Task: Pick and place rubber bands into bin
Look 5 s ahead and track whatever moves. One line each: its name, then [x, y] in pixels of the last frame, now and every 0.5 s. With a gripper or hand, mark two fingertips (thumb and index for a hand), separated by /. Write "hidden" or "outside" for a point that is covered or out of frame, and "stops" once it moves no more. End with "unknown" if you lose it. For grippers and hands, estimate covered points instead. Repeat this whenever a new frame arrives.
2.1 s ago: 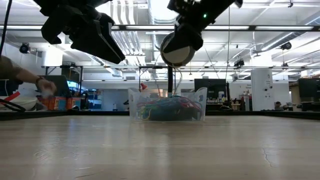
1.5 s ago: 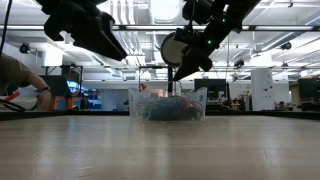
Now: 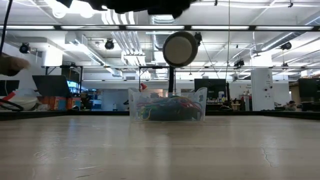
human hand: [21, 69]/[29, 66] outside outside outside outside outside outside outside [3, 76]/[6, 79] stops
robot's left gripper: [164, 6]/[161, 6] [158, 5]/[157, 6] [130, 10]/[129, 10] [124, 21]/[122, 21] [111, 29]/[109, 29] [104, 40]/[103, 39] [99, 41]/[97, 40] [94, 42]/[93, 41] [85, 40]/[83, 39] [82, 44]/[78, 44] [82, 52]/[77, 52]
robot's right gripper: [150, 17]/[150, 19] outside outside [222, 1]/[220, 3] [234, 21]/[232, 22] [238, 31]/[237, 33] [240, 33]/[238, 35] [240, 32]/[238, 34] [241, 32]/[239, 33] [241, 32]/[239, 33] [245, 44]/[243, 45]

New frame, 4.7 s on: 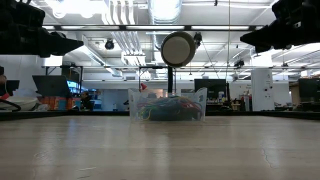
robot's left gripper: [82, 51]/[77, 51] [82, 52]/[76, 52] [82, 52]/[76, 52] [82, 53]/[76, 53] [81, 52]/[76, 52] [80, 50]/[74, 50] [80, 49]/[74, 49] [80, 51]/[74, 50] [80, 51]/[73, 51] [79, 55]/[71, 55] [78, 48]/[71, 48]
robot's right gripper: [242, 38]/[240, 39] [248, 41]/[246, 42] [250, 37]/[248, 38] [253, 43]/[251, 43] [251, 43]/[250, 44] [266, 43]/[263, 43] [264, 37]/[260, 38] [263, 41]/[259, 41] [263, 41]/[259, 41] [263, 41]/[259, 41] [259, 40]/[256, 41]

